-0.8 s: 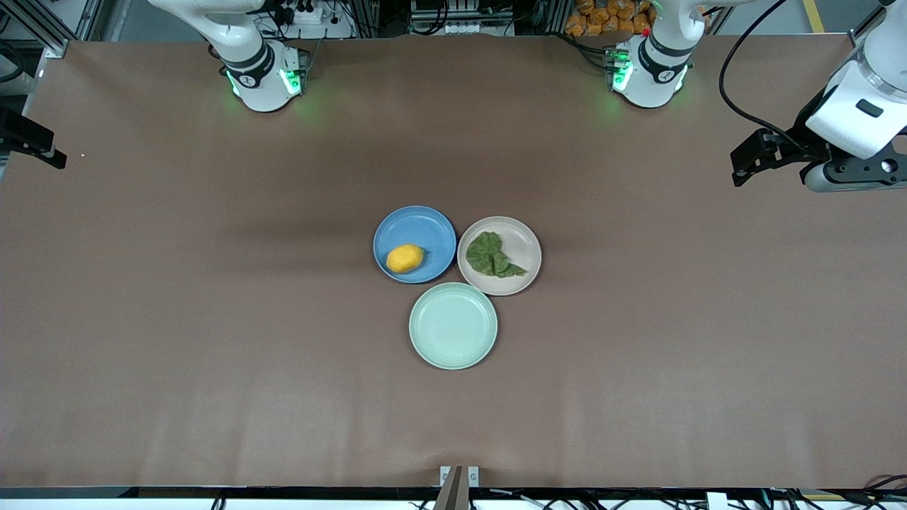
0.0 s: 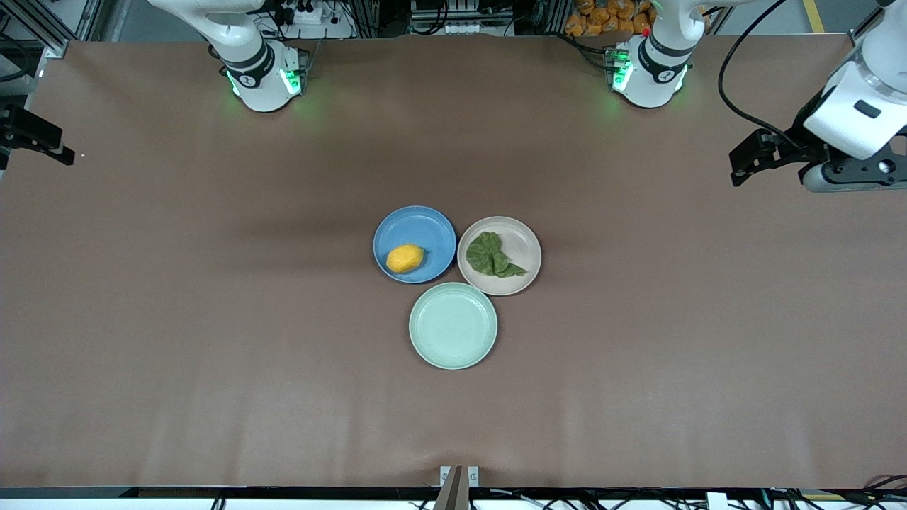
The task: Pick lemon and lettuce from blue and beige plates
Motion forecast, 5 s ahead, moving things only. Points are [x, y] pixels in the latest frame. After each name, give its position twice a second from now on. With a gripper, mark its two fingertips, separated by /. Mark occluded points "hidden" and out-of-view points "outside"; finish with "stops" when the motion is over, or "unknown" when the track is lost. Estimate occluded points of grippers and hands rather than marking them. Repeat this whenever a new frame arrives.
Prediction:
green lettuce leaf: [493, 256] [493, 256] [493, 256] [493, 256] hidden hidden hidden hidden hidden hidden [633, 278]
robot's left gripper: [736, 182]/[797, 180] [661, 198]/[715, 199] [575, 231]/[623, 227] [505, 254]/[547, 245] [479, 261]/[515, 252] [474, 261]/[506, 253] [479, 260]/[505, 254] [490, 262]/[493, 261] [514, 273]/[515, 272] [598, 273]/[598, 273] [637, 280]/[638, 280]
robot's right gripper: [11, 165]/[73, 160] [89, 181]/[145, 181] [183, 209]/[234, 215] [288, 220]/[332, 235] [342, 210]/[377, 233] [365, 223]/[395, 249] [379, 235]/[405, 262] [387, 238]/[412, 265] [388, 241]/[412, 267] [393, 248]/[408, 264] [396, 245]/[412, 262]

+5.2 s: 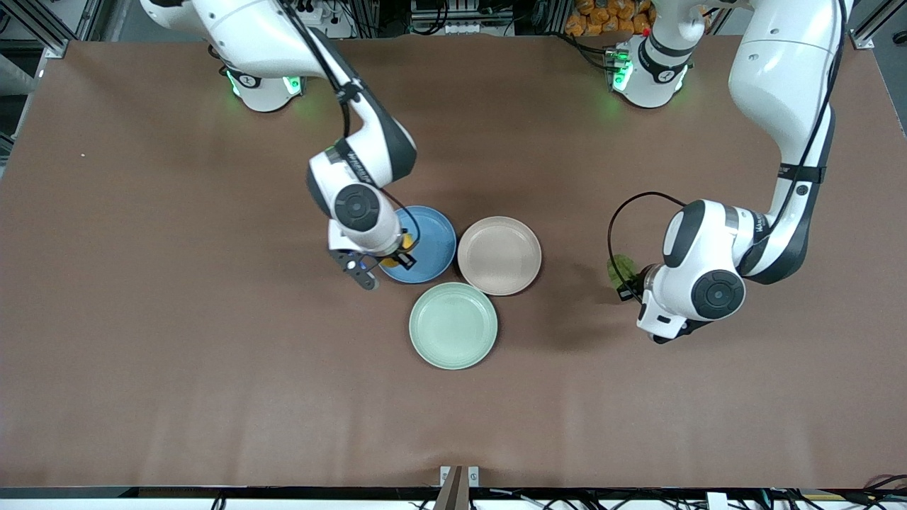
yellow lemon: [395, 252] [338, 266] [270, 287] [230, 301] [206, 311] stops
robot's left gripper: [634, 280]/[636, 279] [626, 293]/[658, 278] [644, 279]/[687, 259] [666, 243]/[718, 231] [684, 214]/[742, 209] [700, 203]/[759, 200] [710, 202]/[770, 198] [720, 193]/[781, 187] [723, 186]/[786, 181] [724, 187]/[787, 181] [747, 188]/[809, 188]
robot's right gripper: [387, 243]/[405, 259] [330, 260]/[351, 274] [259, 284]/[284, 293] [205, 310]/[232, 313] [188, 316]/[214, 316] [183, 315]/[219, 315] [165, 311]/[207, 308] [131, 273]/[179, 268] [98, 232]/[150, 225] [55, 213]/[113, 205] [19, 173]/[83, 165]

